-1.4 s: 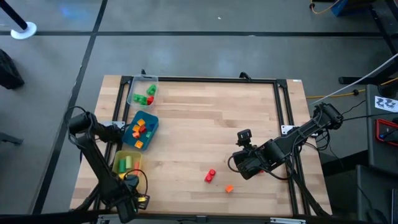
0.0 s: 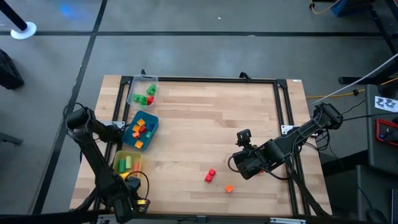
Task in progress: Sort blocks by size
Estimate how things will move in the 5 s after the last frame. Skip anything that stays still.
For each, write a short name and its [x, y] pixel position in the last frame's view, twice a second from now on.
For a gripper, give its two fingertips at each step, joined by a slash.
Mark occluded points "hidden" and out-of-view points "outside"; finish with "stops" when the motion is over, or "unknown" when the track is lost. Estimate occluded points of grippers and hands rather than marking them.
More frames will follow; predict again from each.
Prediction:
red toy brick: [210, 176] [210, 176] [210, 176] [210, 176] [210, 176] [210, 176] [204, 175] [189, 159] [181, 149] stops
robot's left gripper: [132, 206]/[136, 208] [126, 192]/[130, 194] [118, 172]/[123, 174] [116, 168]/[124, 171] [129, 164]/[137, 166] [144, 159]/[150, 162] [149, 157]/[155, 160] [160, 150]/[166, 154] [176, 149]/[181, 155] [180, 145]/[185, 150] [183, 146]/[186, 150]
robot's right gripper: [239, 155]/[236, 144] [239, 155]/[236, 144] [237, 156]/[234, 145] [228, 165]/[223, 155] [219, 174]/[211, 168] [216, 176]/[208, 170] [211, 176]/[207, 173] [192, 158]/[188, 154] [185, 144]/[181, 141] stops

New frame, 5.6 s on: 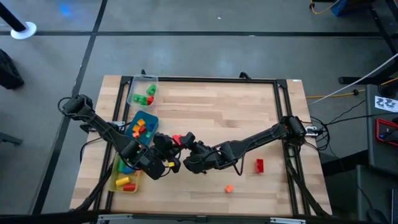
red toy brick: [177, 140] [165, 115] [139, 86] hidden hidden hidden hidden hidden hidden [147, 94] [147, 94]
orange cube: [229, 189] [229, 189] [229, 189] hidden hidden [229, 189] [229, 188] [229, 187] [228, 187] [213, 183] [187, 155]
robot's left gripper: [184, 146]/[184, 146] [172, 118]/[173, 118] [150, 88]/[150, 88] [146, 83]/[147, 84] [148, 90]/[149, 90] [145, 89]/[148, 90] [150, 85]/[153, 85] [162, 84]/[165, 85] [166, 89]/[168, 91] [168, 117]/[169, 120] [166, 141]/[167, 144]
robot's right gripper: [185, 141]/[181, 137] [203, 127]/[198, 123] [223, 154]/[217, 148] [234, 174]/[227, 168] [235, 189]/[229, 183] [236, 194]/[229, 187] [236, 196]/[230, 188] [233, 192]/[228, 185] [232, 192]/[228, 185] [218, 185]/[216, 182] [184, 157]/[183, 153]

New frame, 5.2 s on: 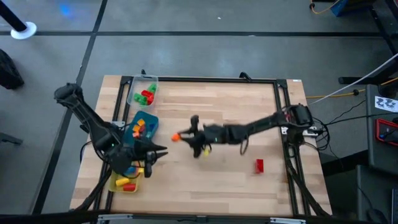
orange cube: [176, 137] [165, 129] [153, 122] [150, 119] [145, 121] stops
robot's left gripper: [167, 148]/[168, 152] [170, 153]/[170, 157] [168, 148]/[169, 151] [168, 147]/[169, 151] [166, 142]/[167, 145] [156, 129]/[157, 132] [160, 129]/[161, 132] stops
robot's right gripper: [178, 137]/[178, 133] [165, 120]/[165, 116] [151, 119]/[151, 115] [151, 120]/[152, 114] [161, 123]/[159, 112] [204, 127]/[198, 117] [244, 156]/[235, 147] [268, 169]/[257, 163] [264, 167]/[254, 162] [260, 168]/[255, 165] [237, 165]/[232, 161]

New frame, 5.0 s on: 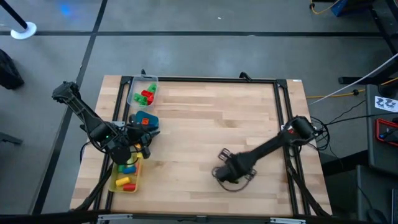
red toy brick: hidden [179, 119] [178, 114] [177, 111] [177, 111] [180, 106] [182, 106] [183, 106] [183, 110] [182, 113] [182, 115]
robot's left gripper: [159, 128]/[160, 131] [158, 126]/[160, 129] [159, 125]/[160, 128] [160, 112]/[165, 116] [169, 107]/[175, 111] [173, 108]/[179, 111] [177, 108]/[183, 110] [179, 108]/[186, 110] [180, 108]/[186, 111] [180, 114]/[183, 121] [177, 110]/[180, 118]
robot's right gripper: [237, 165]/[232, 161] [182, 135]/[179, 129] [176, 113]/[175, 106] [175, 113]/[173, 106] [175, 113]/[173, 106] [179, 107]/[178, 101] [182, 108]/[180, 102] [182, 109]/[180, 103] [182, 112]/[181, 106] [182, 115]/[180, 109] [181, 117]/[179, 111]

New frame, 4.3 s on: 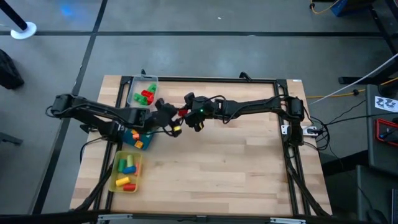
robot's left gripper: [181, 109]/[185, 116] [177, 112]/[180, 120] [177, 111]/[180, 119] [178, 113]/[180, 118] [178, 114]/[180, 118] [175, 111]/[179, 119] [170, 104]/[174, 113] [176, 105]/[178, 115] [180, 108]/[182, 118] [184, 108]/[185, 118] [185, 107]/[186, 117]

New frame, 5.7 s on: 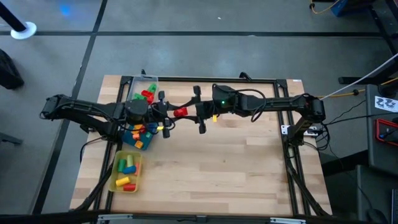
red toy brick: [180, 112] [168, 99] [155, 86] [148, 82] hidden [143, 86] stops
robot's left gripper: [185, 109]/[186, 115] [183, 103]/[184, 108] [154, 85]/[158, 90] [143, 82]/[147, 84] [140, 87]/[146, 91] [134, 87]/[140, 91] [140, 101]/[141, 106] [159, 117]/[158, 125] [161, 118]/[160, 126] [159, 114]/[161, 121] [159, 113]/[161, 119]
robot's right gripper: [179, 115]/[178, 107] [181, 107]/[181, 93] [227, 94]/[229, 78] [242, 115]/[242, 100] [243, 126]/[243, 113] [246, 127]/[246, 114] [251, 126]/[253, 113] [250, 129]/[252, 117] stops

